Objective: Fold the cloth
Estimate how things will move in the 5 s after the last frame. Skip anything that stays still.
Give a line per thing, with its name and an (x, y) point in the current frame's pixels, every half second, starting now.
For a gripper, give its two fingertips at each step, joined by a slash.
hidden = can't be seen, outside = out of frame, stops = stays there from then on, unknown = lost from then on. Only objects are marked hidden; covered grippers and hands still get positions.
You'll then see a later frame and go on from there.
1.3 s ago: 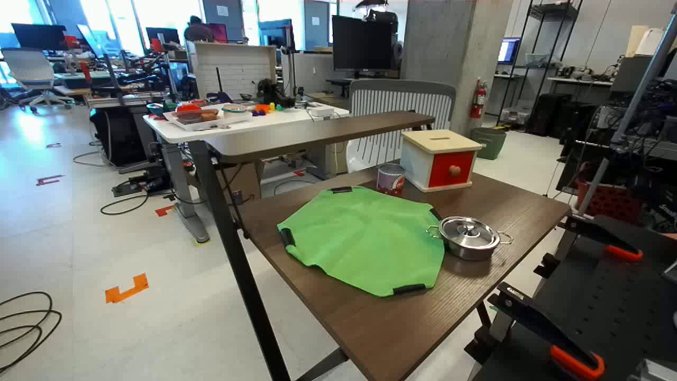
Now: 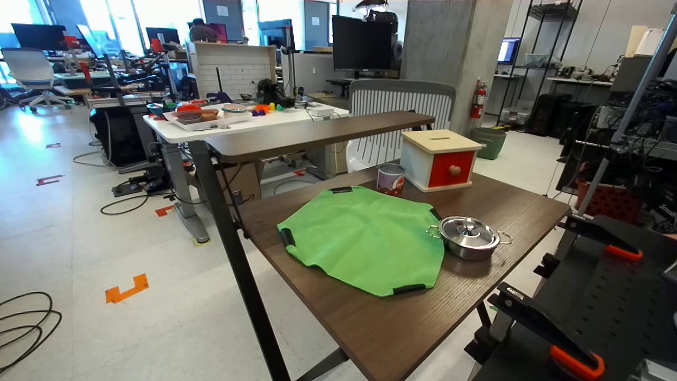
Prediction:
green cloth: (365, 238) (365, 238) (365, 238) (365, 238) (365, 238) (365, 238) (364, 239) (362, 241) (354, 243) (351, 244) (359, 243)
robot gripper: outside outside (398, 130)/(444, 122) (333, 175)/(388, 168) (303, 202)/(358, 195) (274, 228)/(329, 221) (275, 241)/(314, 234) (277, 247)/(297, 242) (274, 238)/(280, 237) (279, 228)/(285, 226) (316, 224)/(322, 222)

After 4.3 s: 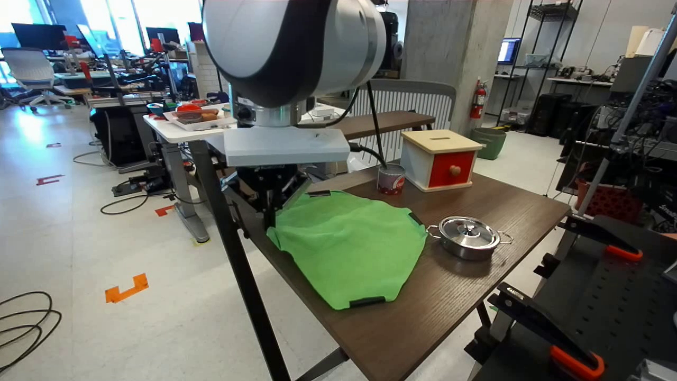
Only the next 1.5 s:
green cloth: (348, 244) (356, 243) (365, 242) (372, 240)
robot gripper: (267, 230)/(273, 228) (304, 225)/(310, 223) (341, 221)/(347, 219) (376, 217)/(381, 215)

